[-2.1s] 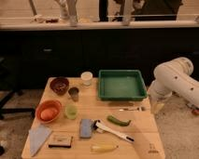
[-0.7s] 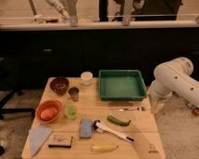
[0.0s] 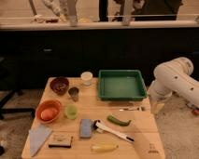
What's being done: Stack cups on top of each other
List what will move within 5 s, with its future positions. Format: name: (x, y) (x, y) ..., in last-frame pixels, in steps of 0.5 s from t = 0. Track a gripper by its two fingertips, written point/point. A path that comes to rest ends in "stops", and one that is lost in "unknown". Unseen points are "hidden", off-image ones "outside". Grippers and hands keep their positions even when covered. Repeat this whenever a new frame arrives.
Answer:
robot's right gripper: (152, 113)/(148, 94) (146, 114)/(136, 96) (135, 113)/(123, 97) (136, 113)/(123, 98) (133, 112)/(119, 98) (120, 108)/(105, 97) (112, 104)/(97, 94) (112, 104)/(97, 94) (109, 103)/(94, 94) (101, 102)/(86, 94) (94, 100)/(78, 95)

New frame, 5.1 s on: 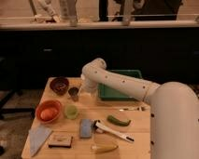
small metal cup: (74, 94) (74, 94) (74, 94) (74, 94) (79, 97) (80, 97) (78, 92) (76, 94) (74, 98) (71, 104) (70, 106)
robot's right gripper: (94, 100)/(78, 95) (91, 98)/(75, 93) (89, 98)/(73, 93) (88, 100)/(72, 95) (86, 101)/(78, 99) (84, 100)/(83, 99) (83, 95)/(82, 95) (82, 94)/(81, 94) (80, 100)/(78, 100) (77, 106)/(76, 106) (74, 109)/(73, 108)

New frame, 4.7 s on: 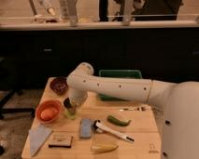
small metal cup: (70, 105) (70, 107) (71, 108) (72, 108) (72, 108) (73, 108) (74, 109) (70, 110) (68, 110) (69, 110) (74, 111)
robot's right gripper: (76, 107)/(74, 107) (74, 109)/(73, 109) (77, 109)/(76, 109) (78, 110)/(76, 109) (78, 109)/(76, 109) (82, 110)/(72, 109) (87, 110)/(67, 108) (87, 110)/(67, 108) (87, 110)/(67, 108) (86, 110)/(68, 108) (84, 110)/(70, 109)

